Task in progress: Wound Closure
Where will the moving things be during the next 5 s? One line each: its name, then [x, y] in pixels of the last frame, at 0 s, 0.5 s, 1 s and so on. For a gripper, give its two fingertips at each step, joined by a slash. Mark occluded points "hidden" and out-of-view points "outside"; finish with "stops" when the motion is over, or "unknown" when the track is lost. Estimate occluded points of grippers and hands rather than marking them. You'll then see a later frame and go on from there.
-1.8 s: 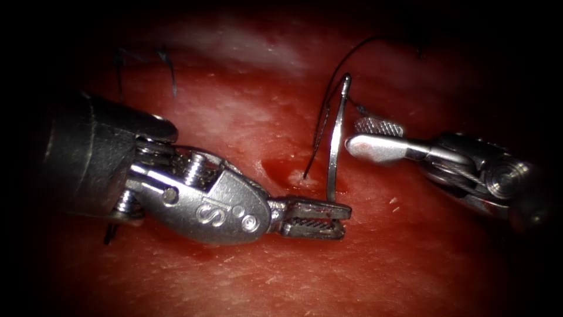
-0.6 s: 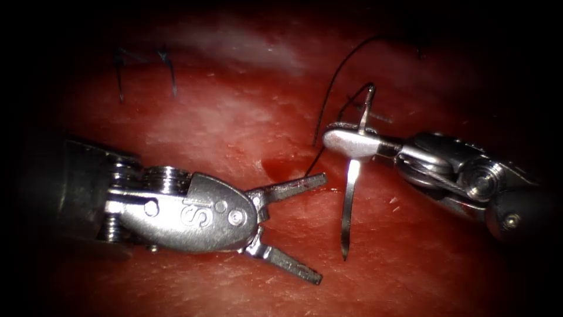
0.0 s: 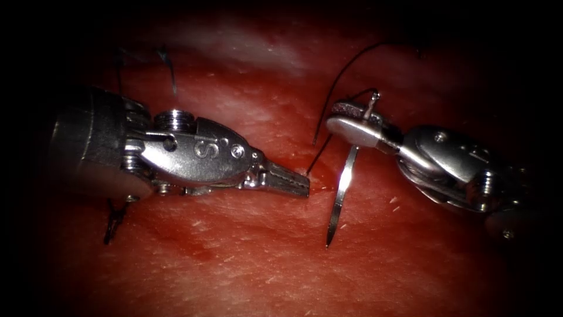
curved metal suture needle: [351, 168] [350, 167] [345, 167] [336, 165] [323, 160] [312, 162] [304, 168] [304, 170] [307, 165] [304, 167] [302, 170]
black suture thread: [343, 97] [343, 97] [339, 96] [336, 96] [335, 98] [330, 98] stops
left gripper: [309, 182]/[308, 193] [305, 183]/[304, 191] [295, 184]/[293, 190] [290, 189]/[287, 195] [292, 203]/[289, 209] [301, 208]/[299, 219] [311, 238]/[310, 254] [294, 247]/[293, 261] [284, 235]/[285, 248] [284, 238]/[284, 252] [281, 241]/[282, 254]
right gripper: [333, 107]/[327, 123] [334, 104]/[328, 122] [333, 101]/[324, 119] [329, 95]/[318, 114] [323, 87]/[311, 106] [308, 95]/[297, 113] [298, 105]/[287, 122] [294, 107]/[283, 126] [301, 102]/[291, 120] [296, 106]/[286, 123] [294, 112]/[284, 128]

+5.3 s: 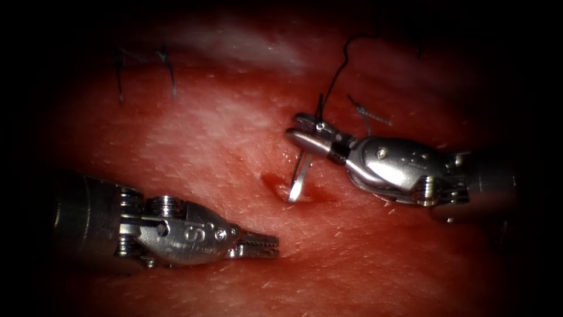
curved metal suture needle: [302, 172] [303, 168] [304, 165] [302, 163] [296, 162] [292, 164] [286, 167] [285, 171] [282, 173] [279, 177] [278, 180]
black suture thread: [328, 95] [330, 95] [331, 95] [330, 95] [327, 95] [323, 95] [319, 95] [319, 95] [317, 97] [317, 99] [317, 101]
left gripper: [279, 241]/[279, 254] [278, 244]/[278, 255] [278, 247]/[277, 257] [277, 250]/[276, 259] [276, 254]/[275, 262] [275, 258]/[274, 265] [273, 262]/[272, 269] [274, 264]/[273, 272] [274, 267]/[273, 274] [273, 271]/[272, 278] [273, 274]/[272, 281]
right gripper: [295, 117]/[286, 133] [295, 114]/[287, 129] [296, 112]/[288, 126] [291, 112]/[284, 124] [281, 118]/[275, 127] [272, 125]/[267, 133] [262, 136]/[258, 142] [259, 144]/[255, 150] [255, 150]/[252, 155] [251, 155]/[247, 161] [249, 158]/[245, 165]

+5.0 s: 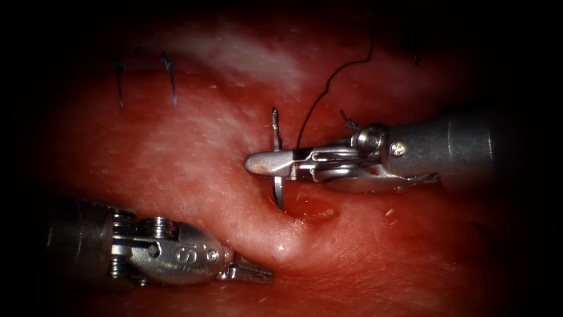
curved metal suture needle: [278, 180] [281, 182] [277, 193] [274, 203] [268, 213] [278, 208] [290, 178] [288, 168] [279, 176] [270, 184] [262, 217]
black suture thread: [317, 101] [318, 101] [316, 101] [314, 101] [311, 101] [320, 93] [324, 87] [322, 88] [320, 90] [319, 92] [318, 96]
left gripper: [273, 274]/[272, 281] [273, 276]/[271, 284] [272, 274]/[270, 282] [271, 272]/[269, 279] [268, 269]/[266, 277] [257, 247]/[255, 258] [262, 221]/[259, 247] [269, 211]/[267, 243] [271, 208]/[269, 235] [272, 205]/[271, 228] [275, 227]/[272, 250]
right gripper: [249, 158]/[245, 165] [251, 161]/[247, 167] [248, 172]/[244, 179] [245, 183]/[241, 190] [241, 190]/[237, 197] [280, 172]/[276, 183] [332, 153]/[338, 166] [343, 153]/[353, 165] [334, 162]/[340, 174] [325, 170]/[326, 182] [312, 172]/[312, 214]

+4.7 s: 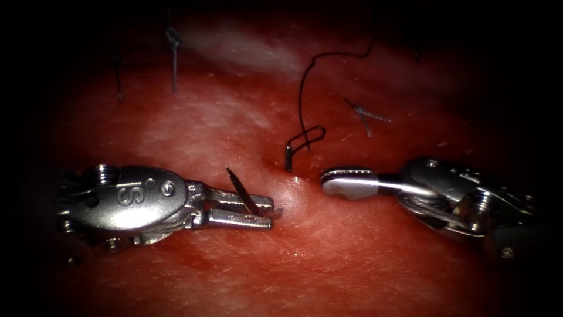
curved metal suture needle: [267, 187] [255, 233] [221, 248] [208, 254] [189, 203] [181, 136] [168, 121] [142, 116] [126, 100] [101, 77] [103, 76]
black suture thread: [318, 92] [318, 99] [315, 116] [315, 119] [320, 119] [312, 110] [305, 110] [292, 119] [279, 119] [268, 114] [269, 114]
left gripper: [273, 204]/[272, 225] [270, 239]/[267, 263] [230, 256]/[221, 282] [215, 265]/[204, 292] [207, 208]/[197, 243] [204, 149]/[203, 184] [193, 139]/[193, 173] [166, 133]/[166, 165] [146, 117]/[148, 145] [116, 96]/[120, 122] [120, 94]/[124, 119]
right gripper: [322, 173]/[321, 186] [304, 172]/[304, 228] [277, 172]/[278, 232] [267, 176]/[266, 234] [263, 183]/[264, 238] [276, 169]/[270, 225] [265, 189]/[263, 200] [260, 211]/[255, 229] [254, 227]/[239, 285] [287, 200]/[269, 271] [322, 177]/[303, 231]

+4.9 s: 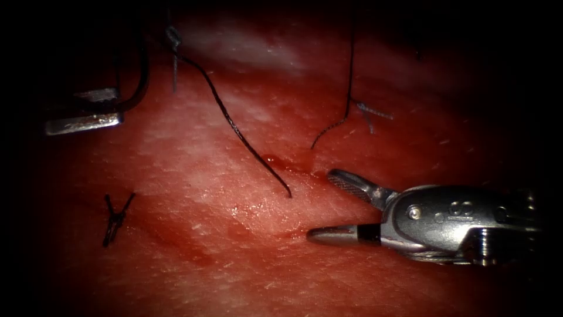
curved metal suture needle: [101, 75] [110, 82] [117, 87] [118, 95] [106, 94] [81, 76] [66, 62] [70, 69] [95, 96] [119, 123] [124, 120]
black suture thread: [268, 114] [271, 114] [274, 119] [262, 165] [268, 179] [280, 140] [281, 101] [290, 101] [290, 123] [290, 145] [283, 165]
left gripper: [118, 93]/[121, 118] [129, 98]/[132, 123] [137, 103]/[139, 128] [138, 112]/[142, 137] [121, 110]/[124, 135] [76, 91]/[77, 112] [51, 75]/[51, 94] [66, 85]/[68, 104] [103, 115]/[105, 137] [140, 145]/[142, 171] [142, 143]/[143, 167]
right gripper: [328, 174]/[307, 235] [296, 186]/[286, 215] [282, 207]/[278, 216] outside [314, 248]/[295, 316] [338, 233]/[317, 305] [354, 190]/[325, 254] [321, 166]/[286, 212] [300, 209]/[279, 237] [278, 252]/[273, 262] outside

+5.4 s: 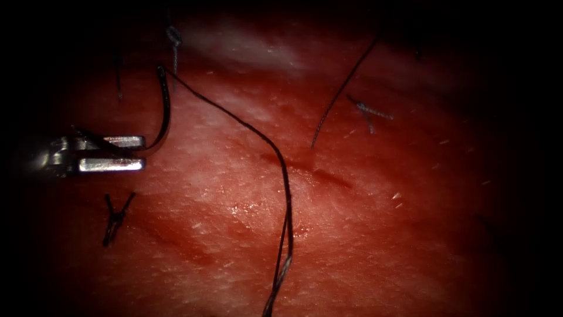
curved metal suture needle: [128, 117] [124, 117] [121, 116] [121, 118] [120, 119] [106, 140] [102, 175] [106, 189] stops
black suture thread: [277, 180] [304, 176] [328, 171] [339, 165] [335, 171] [311, 181] [281, 182] [268, 180] [308, 167] [331, 147] [325, 132]
left gripper: [143, 141]/[144, 164] [138, 140]/[138, 163] [134, 140]/[134, 162] [135, 142]/[135, 164] [134, 143]/[134, 166] [105, 170]/[101, 192] outside [267, 163]/[264, 316] [204, 149]/[204, 289] [156, 135]/[162, 258] [146, 129]/[159, 241]
right gripper: outside outside [318, 193]/[294, 255] [296, 196]/[287, 221] [271, 249]/[268, 260] outside outside outside [312, 265]/[295, 316] [296, 233]/[285, 267] [274, 189]/[271, 201]

